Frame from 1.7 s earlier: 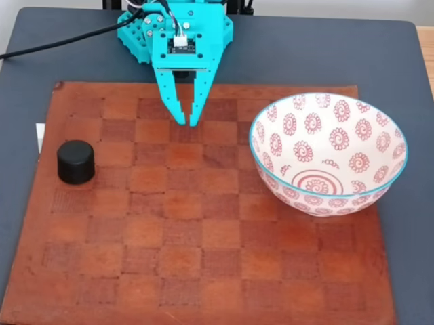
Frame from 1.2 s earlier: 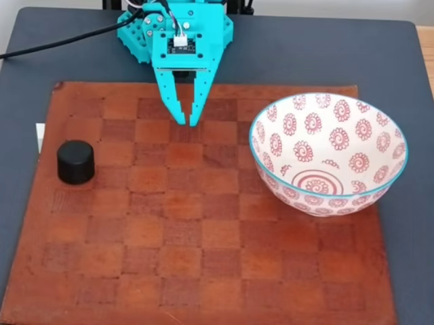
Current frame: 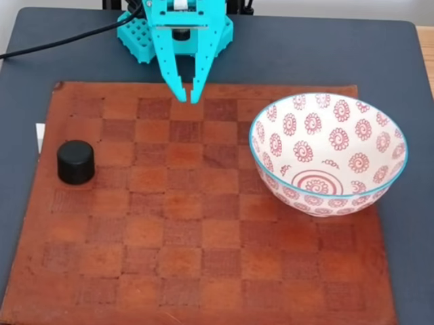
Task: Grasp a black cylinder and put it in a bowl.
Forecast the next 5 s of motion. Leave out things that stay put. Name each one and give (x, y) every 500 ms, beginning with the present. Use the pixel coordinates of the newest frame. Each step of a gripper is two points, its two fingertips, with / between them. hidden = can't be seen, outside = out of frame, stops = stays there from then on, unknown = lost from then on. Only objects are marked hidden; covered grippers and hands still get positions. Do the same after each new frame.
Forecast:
turquoise gripper: (183, 101)/(194, 103) (172, 91)/(190, 92) (133, 94)/(174, 94) (69, 122)/(141, 121) (41, 150)/(115, 152) (34, 168)/(106, 170) (24, 169)/(96, 171) (32, 172)/(94, 171) (43, 172)/(91, 170) (50, 173)/(89, 170) (56, 169)/(92, 167)

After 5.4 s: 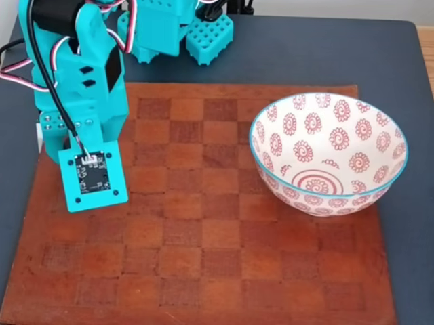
black cylinder: (81, 154) (129, 123) (200, 114) (247, 107) (294, 95) (313, 131) (325, 180) stops
turquoise gripper: (60, 164)/(96, 162) (109, 136)/(146, 132) (178, 127)/(218, 121) (225, 121)/(265, 112) (273, 109)/(312, 99) (285, 119)/(331, 108) (288, 134)/(342, 121) (301, 98)/(321, 95) (281, 66)/(293, 66) outside (194, 90)/(205, 92)

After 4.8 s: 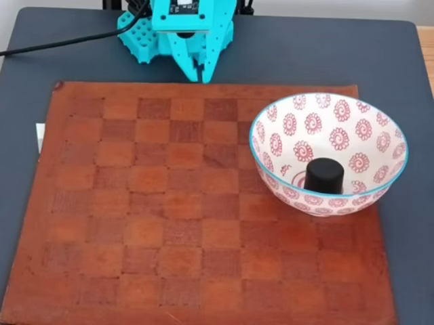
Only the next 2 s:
turquoise gripper: (195, 81)/(205, 83) (194, 103)/(205, 105) (194, 119)/(204, 121) (194, 124)/(205, 125) (195, 124)/(205, 125)

